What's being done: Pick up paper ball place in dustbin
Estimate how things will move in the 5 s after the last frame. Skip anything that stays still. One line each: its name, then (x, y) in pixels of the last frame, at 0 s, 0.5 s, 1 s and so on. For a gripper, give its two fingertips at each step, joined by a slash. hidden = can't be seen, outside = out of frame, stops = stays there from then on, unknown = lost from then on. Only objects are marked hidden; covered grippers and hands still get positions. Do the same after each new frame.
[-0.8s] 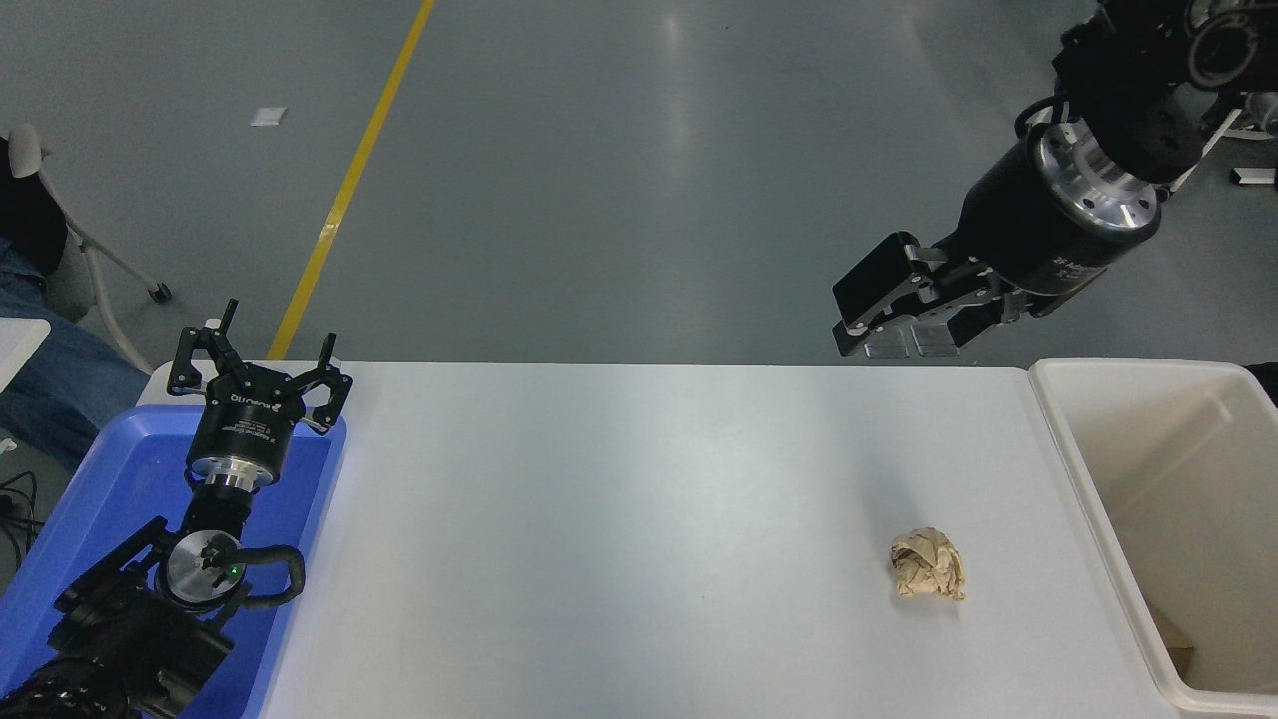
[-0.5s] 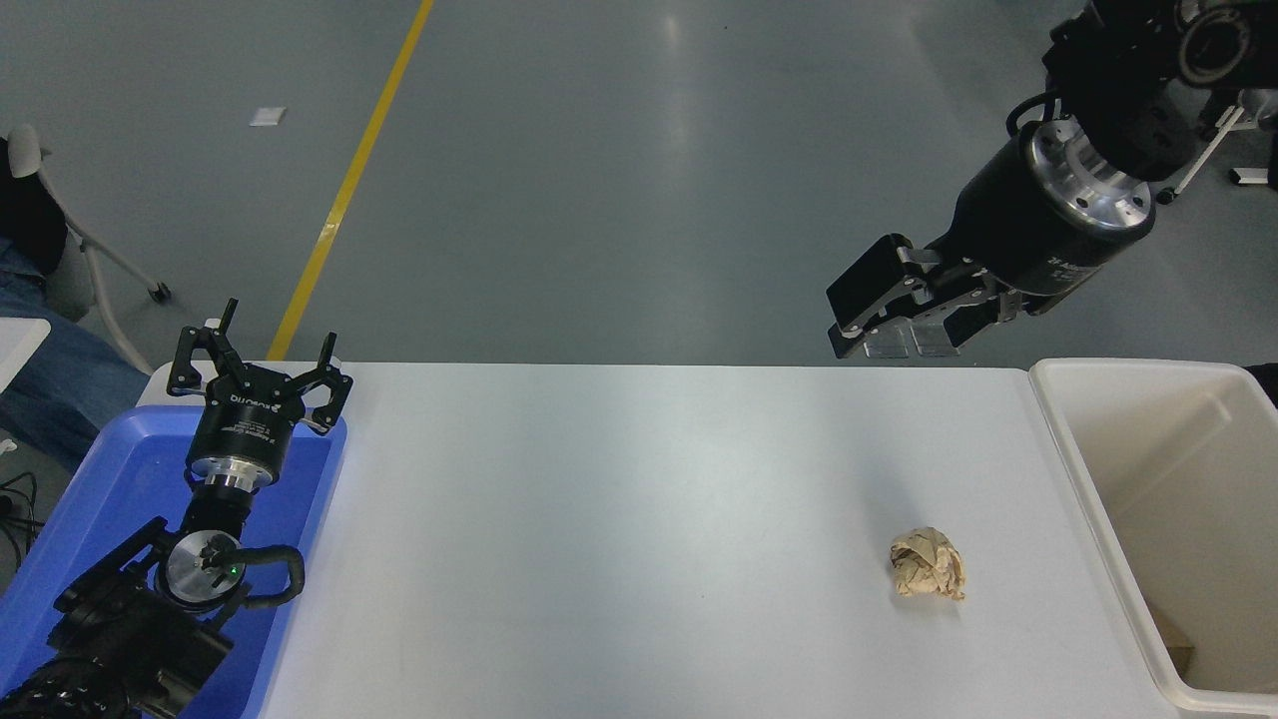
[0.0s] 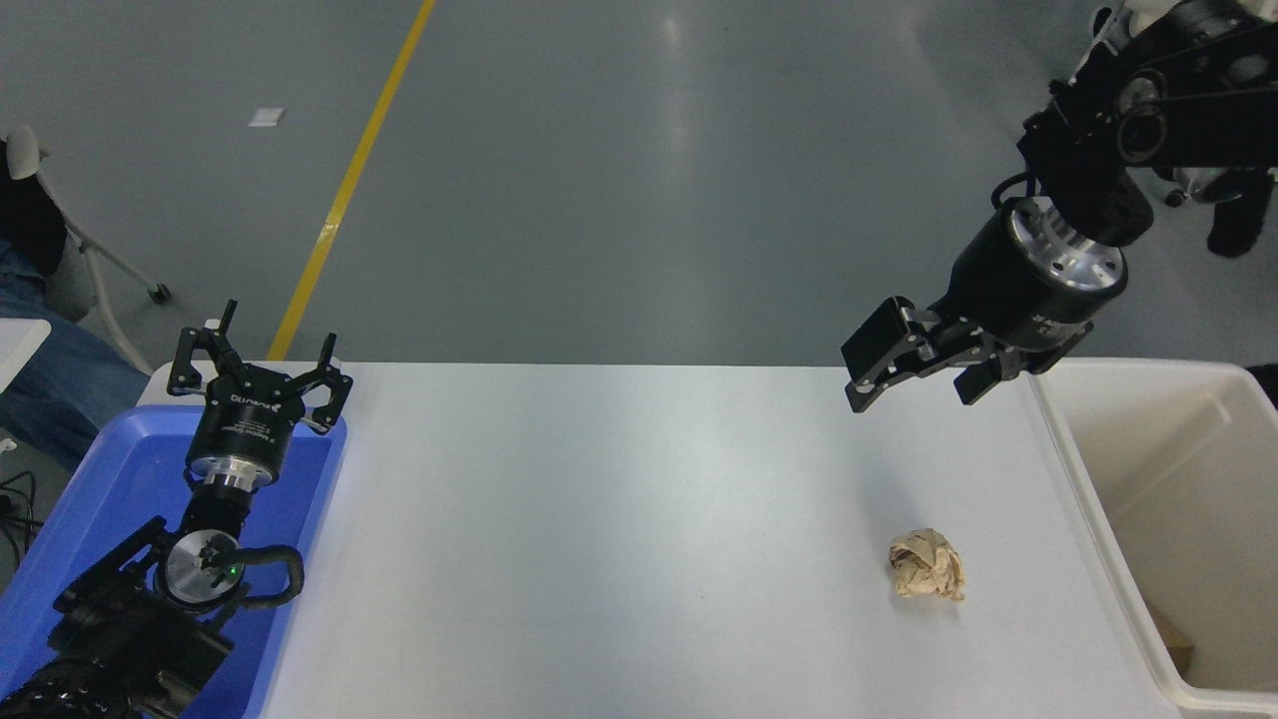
crumpled brown paper ball: (927, 563) (927, 563) (928, 564) (927, 560) (925, 531) (988, 455) (1039, 406) (1167, 389) (1241, 420) (1194, 505) (1153, 554)
robot's right gripper: (861, 397)/(962, 391) (891, 493)/(978, 487) (882, 553)/(959, 550) (915, 565)/(915, 565) (920, 537)/(920, 537) (986, 458)/(986, 458) (1045, 399)/(1045, 399) (1155, 383)/(1155, 383) (1264, 404)/(1264, 404) (1191, 514)/(1191, 514) (1129, 526)/(1219, 550)

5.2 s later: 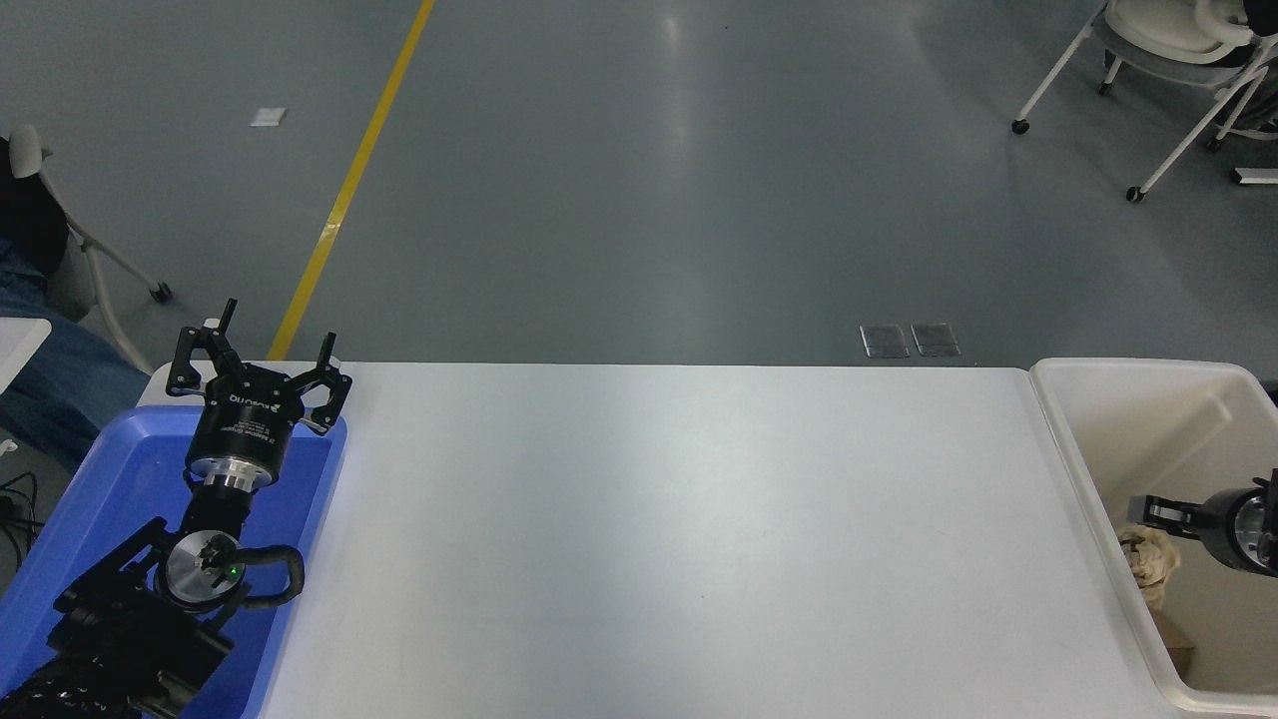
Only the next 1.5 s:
robot's right gripper: (1140, 512)/(1231, 536) (1129, 431)/(1223, 441) (965, 402)/(1055, 400) (880, 415)/(978, 400)

